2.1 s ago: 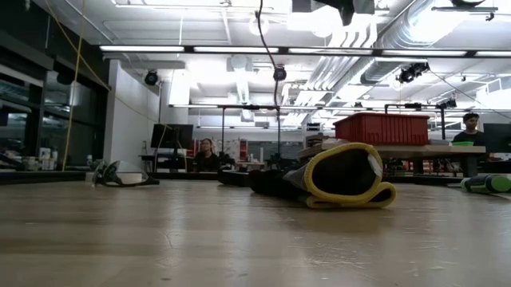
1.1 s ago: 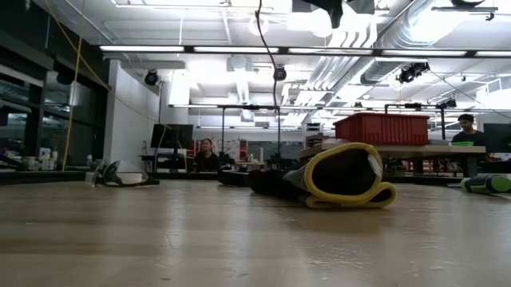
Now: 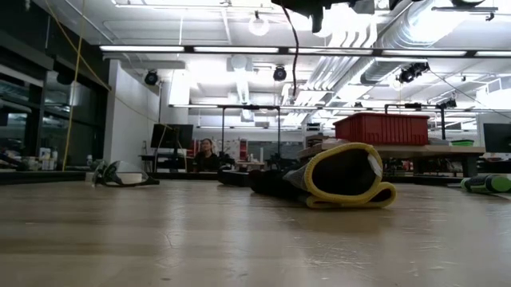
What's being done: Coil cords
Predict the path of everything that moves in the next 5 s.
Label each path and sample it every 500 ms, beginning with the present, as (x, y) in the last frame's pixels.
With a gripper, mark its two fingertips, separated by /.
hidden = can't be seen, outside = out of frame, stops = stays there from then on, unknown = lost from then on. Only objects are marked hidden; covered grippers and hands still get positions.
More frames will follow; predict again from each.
black and red cord: (296, 41) (302, 40) (305, 39) (304, 38) (301, 36) (298, 33) (295, 32) (289, 32) (286, 32) (269, 25) (259, 22)
right gripper: (316, 32)/(272, 2) (317, 32)/(278, 1) (317, 32)/(285, 1) (316, 29)/(290, 1) (315, 25)/(292, 0) (315, 20)/(295, 0) (313, 16)/(294, 0) (307, 20)/(287, 0) (303, 30)/(277, 1) outside outside

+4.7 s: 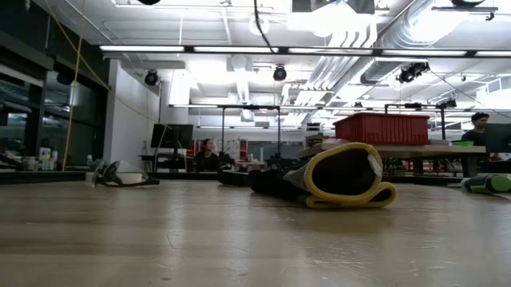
black and red cord: (259, 22) (259, 21) (257, 20) (257, 20) (256, 19) (252, 16) (248, 14) (243, 10) (242, 8) (243, 12) (250, 19)

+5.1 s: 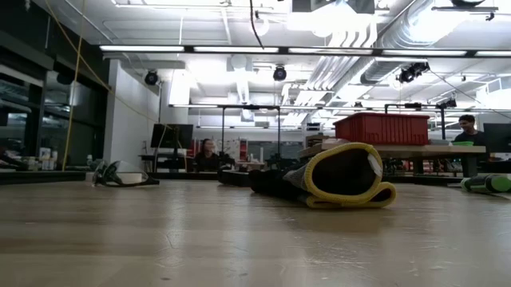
black and red cord: (252, 21) (234, 26) (216, 31) (253, 23) (276, 15) (268, 15) (276, 10) (269, 13) (280, 10) (271, 10) (268, 9)

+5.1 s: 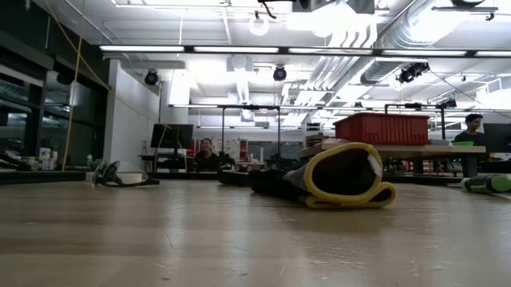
black and red cord: (267, 9) (267, 7) (263, 2) hidden hidden hidden (238, 5) (233, 18) (231, 18) (252, 18) (262, 13)

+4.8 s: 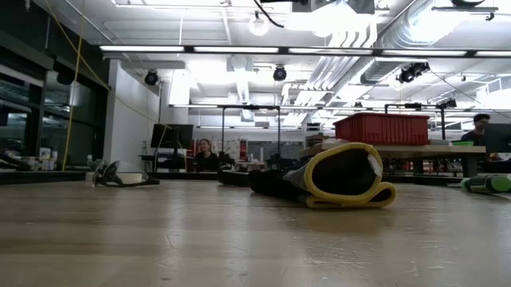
black and red cord: (266, 14) (255, 13) (255, 12) (255, 12) (252, 13) (256, 11) (259, 10) hidden hidden hidden hidden
right gripper: (260, 2)/(263, 0) (259, 3)/(260, 0) (259, 12)/(255, 6) (259, 20)/(251, 11) outside outside (254, 10)/(250, 4) outside outside outside outside

